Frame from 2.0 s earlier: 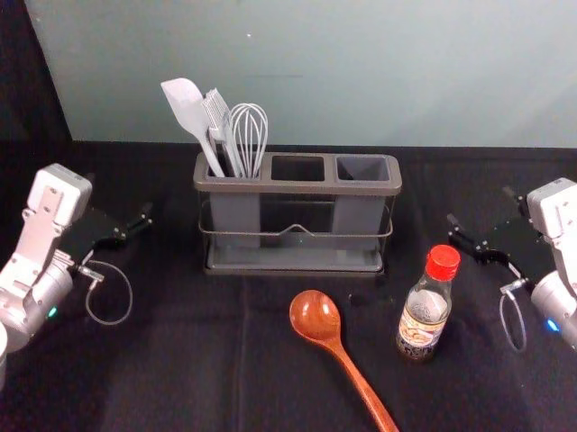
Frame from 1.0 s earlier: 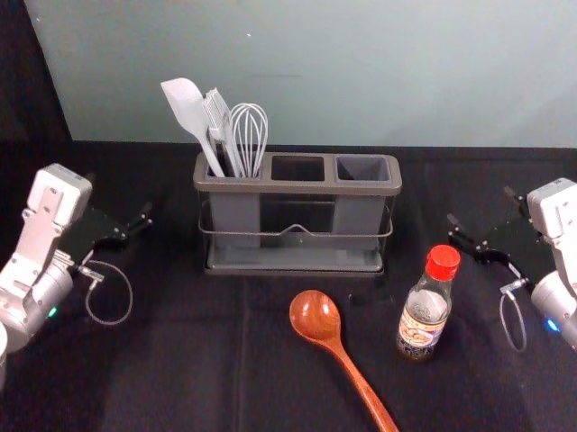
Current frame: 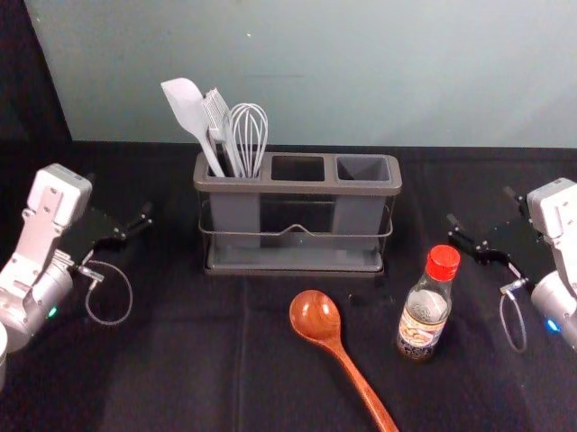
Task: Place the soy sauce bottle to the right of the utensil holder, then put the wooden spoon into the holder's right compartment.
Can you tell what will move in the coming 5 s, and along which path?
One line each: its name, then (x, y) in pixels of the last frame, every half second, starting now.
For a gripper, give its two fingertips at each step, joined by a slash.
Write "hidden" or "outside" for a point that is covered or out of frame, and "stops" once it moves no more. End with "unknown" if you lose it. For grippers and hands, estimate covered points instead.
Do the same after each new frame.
robot's right gripper: (451, 220)/(503, 193) (451, 220)/(503, 193) (455, 226)/(508, 199) (481, 247)/(537, 218) (492, 272)/(549, 242) (473, 312)/(523, 274) (429, 302)/(475, 262) (407, 276)/(452, 239) (398, 268)/(442, 230) (406, 267)/(440, 239) (417, 263)/(434, 248)

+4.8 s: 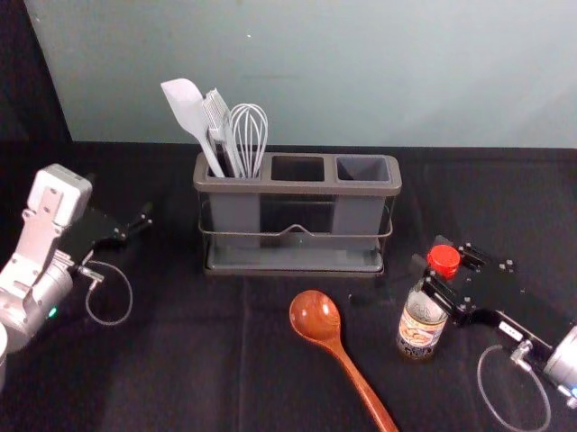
soy sauce bottle with red cap: (427, 305) (430, 301) (449, 274) (447, 248) (440, 226) (427, 213) (422, 208) stops
robot's right gripper: (413, 264)/(435, 245) (419, 258)/(437, 242) (437, 232)/(454, 217) (439, 205)/(456, 192) (433, 179)/(450, 168) (418, 169)/(435, 159) (413, 160)/(429, 151) (412, 162)/(430, 152) (411, 150)/(450, 129) (408, 172)/(456, 141) (379, 242)/(427, 202)

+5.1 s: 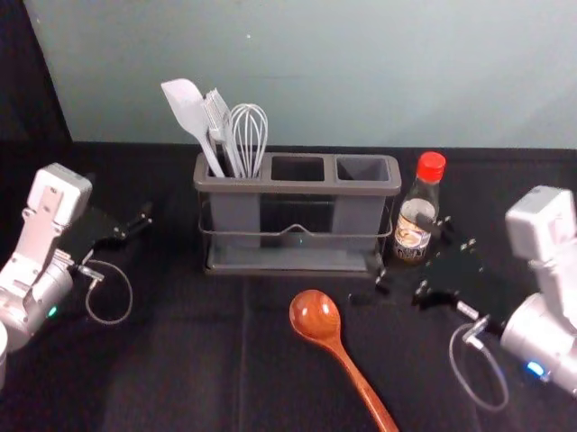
robot's right gripper: (369, 266)/(416, 224) (336, 324)/(379, 280) (333, 327)/(376, 285) (332, 331)/(374, 288) (325, 354)/(367, 313) (311, 354)/(356, 315) (301, 345)/(347, 311) (291, 338)/(337, 304) (287, 333)/(333, 301) stops

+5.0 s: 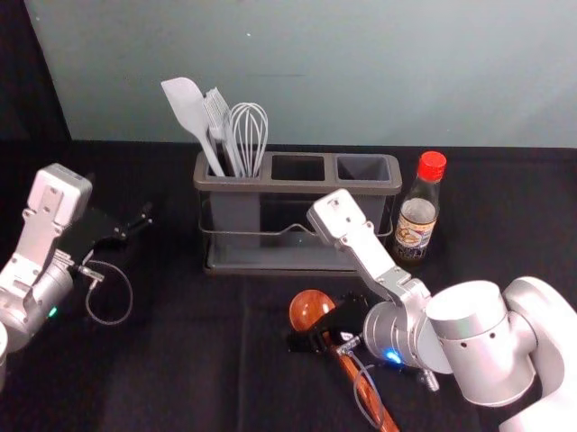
wooden spoon: (341, 354) (341, 354) (344, 349) (375, 350) (419, 375) (437, 344) (450, 309) (449, 298) (456, 265) (462, 207) (448, 124)
robot's right gripper: (286, 337)/(331, 304) (289, 336)/(331, 305) (296, 328)/(334, 300) (323, 330)/(361, 299) (366, 359)/(401, 324) (380, 333)/(418, 299) (402, 274)/(447, 244) (401, 274)/(446, 244) (401, 272)/(447, 242) (418, 171)/(474, 135) (406, 94)/(466, 56)

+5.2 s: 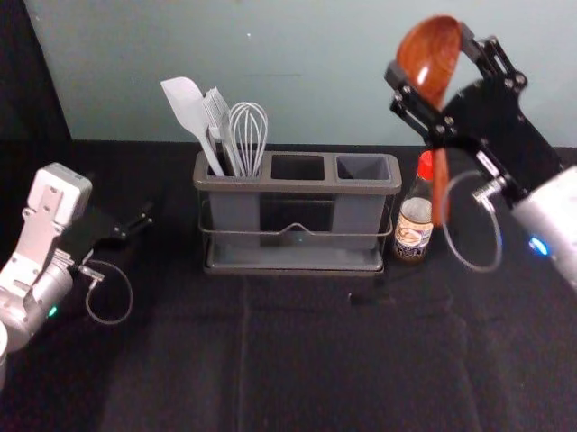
wooden spoon: (433, 99) (393, 65) (372, 47) (359, 56) (349, 69) (347, 100) (346, 131) (351, 153) (364, 162) (377, 165) (377, 166)
robot's right gripper: (391, 72)/(451, 35) (352, 37)/(406, 2) (335, 23)/outside (320, 22)/outside (314, 40)/(361, 16) (314, 77)/(360, 53) (312, 107)/(356, 82) (314, 117)/(358, 92) (314, 94)/(368, 64) (342, 86)/(404, 56) (406, 146)/(473, 119)

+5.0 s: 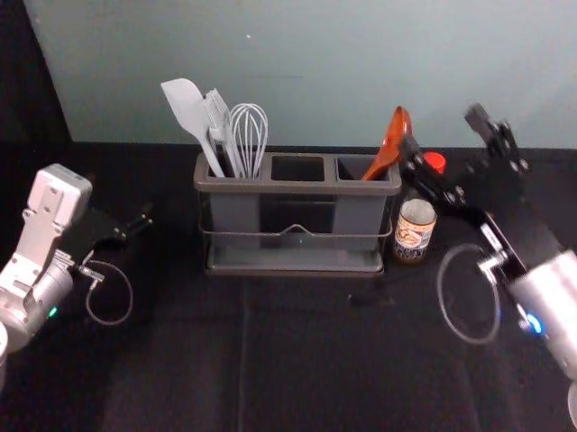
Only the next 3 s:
robot's right gripper: (406, 146)/(473, 119) (494, 166)/(568, 149) (508, 180)/(575, 163) (480, 193)/(540, 174) (467, 181)/(525, 161) stops

